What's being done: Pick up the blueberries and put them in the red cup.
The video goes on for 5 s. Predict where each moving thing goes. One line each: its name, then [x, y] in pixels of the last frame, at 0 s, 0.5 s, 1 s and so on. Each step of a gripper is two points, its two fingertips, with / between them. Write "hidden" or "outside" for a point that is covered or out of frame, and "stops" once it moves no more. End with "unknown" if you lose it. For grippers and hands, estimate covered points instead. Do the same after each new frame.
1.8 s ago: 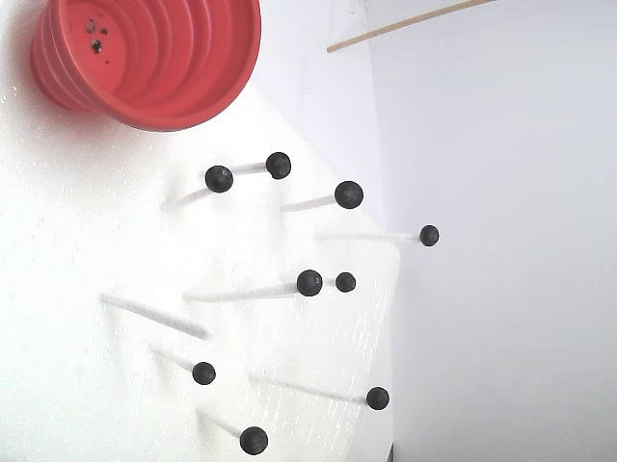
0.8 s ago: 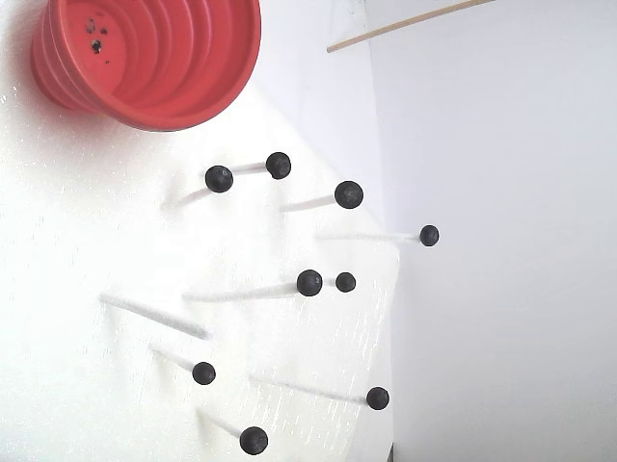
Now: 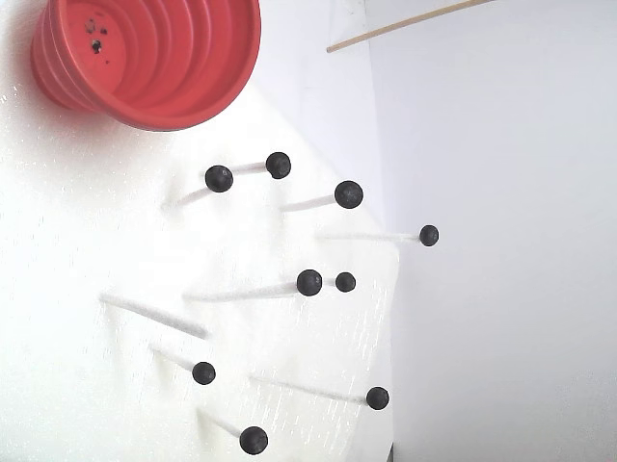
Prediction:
black gripper with pink fingertips: outside outside outside outside outside [415, 456]/[427, 459] [419, 439]/[431, 443] [416, 419]/[427, 423] [399, 409]/[410, 414] [375, 400]/[387, 404] [364, 395]/[376, 399]

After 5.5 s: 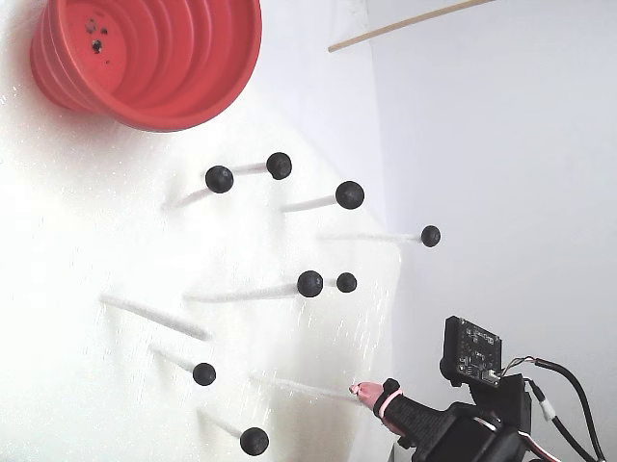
blueberry: hidden hidden hidden hidden hidden [411, 366] [403, 348] [390, 317] [341, 283] [292, 231] [287, 168]
black gripper with pink fingertips: [357, 390]/[369, 395] [358, 390]/[369, 395] [358, 390]/[369, 395] [378, 385]/[389, 389] [393, 382]/[405, 387] [385, 373]/[406, 373] [368, 351]/[398, 346] [349, 323]/[388, 315] [295, 291]/[342, 281] [242, 239]/[293, 229] [235, 173]/[288, 167]

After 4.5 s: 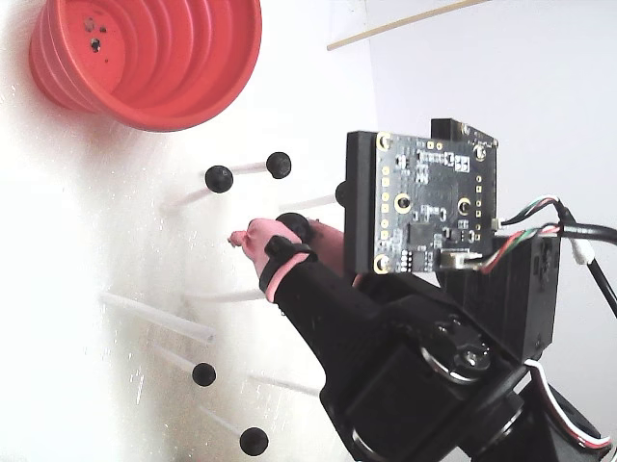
blueberry: [292, 231] [287, 168] [269, 107] [220, 78] [164, 47] [94, 11] [88, 8] stops
black gripper with pink fingertips: [242, 239]/[293, 229] [235, 173]/[288, 167] [215, 110]/[273, 106] [191, 68]/[255, 69] [176, 34]/[245, 41] [195, 36]/[269, 50] [219, 62]/[289, 75] [270, 106]/[331, 118] [305, 161]/[361, 169] [343, 218]/[393, 222] [358, 257]/[404, 259]

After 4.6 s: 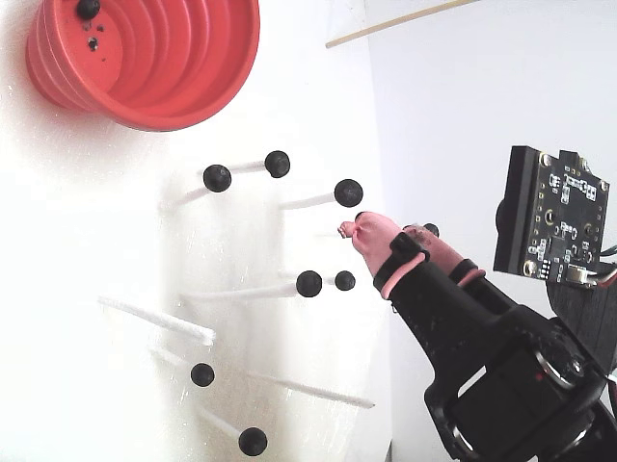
black gripper with pink fingertips: [351, 230]/[400, 232] [360, 264]/[405, 266] [369, 298]/[410, 300] [362, 322]/[401, 323] [330, 329]/[371, 330] [304, 316]/[347, 317] [291, 294]/[336, 296] [285, 276]/[330, 279] [272, 272]/[316, 276] [274, 272]/[308, 274] [276, 274]/[307, 276]

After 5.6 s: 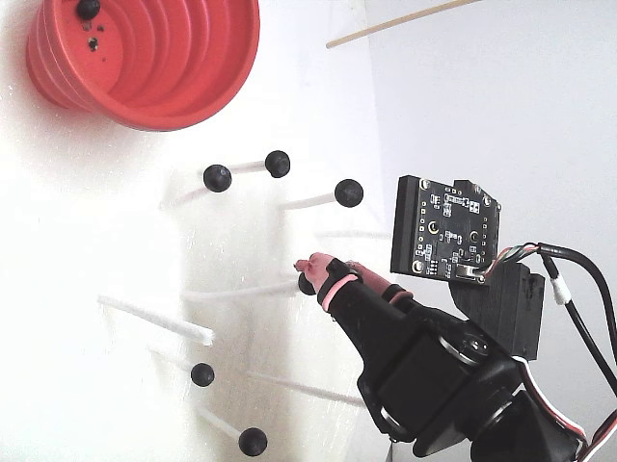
blueberry: [310, 282] [308, 282] [306, 283] hidden hidden hidden hidden hidden [329, 272] [305, 242] [272, 173]
black gripper with pink fingertips: [303, 266]/[336, 266] [303, 263]/[344, 264] [302, 262]/[345, 266] [278, 271]/[320, 273] [269, 275]/[307, 276] [275, 278]/[306, 277] [280, 283]/[311, 281] [292, 279]/[326, 276] [290, 267]/[325, 265] [259, 237]/[299, 233] [225, 165]/[269, 164]

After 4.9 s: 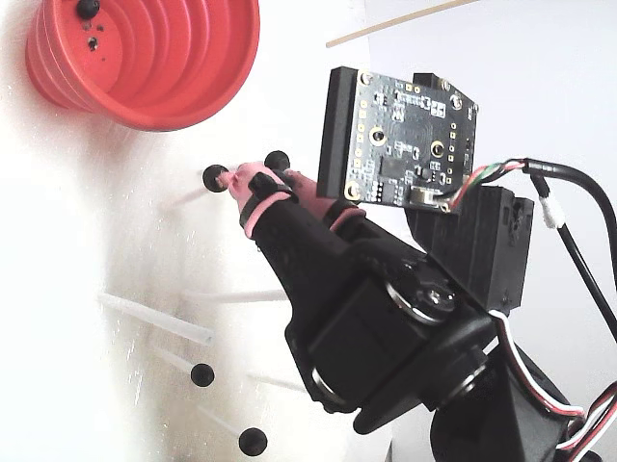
blueberry: [277, 187] [255, 119] [227, 77] hidden hidden hidden hidden hidden hidden hidden hidden
black gripper with pink fingertips: [228, 179]/[273, 177] [209, 110]/[253, 110] [182, 67]/[227, 70] [154, 45]/[211, 53] [147, 42]/[212, 54] [170, 46]/[230, 59] [211, 79]/[267, 91] [244, 112]/[297, 123] [275, 143]/[324, 153] [300, 166]/[346, 174] [298, 186]/[342, 193]

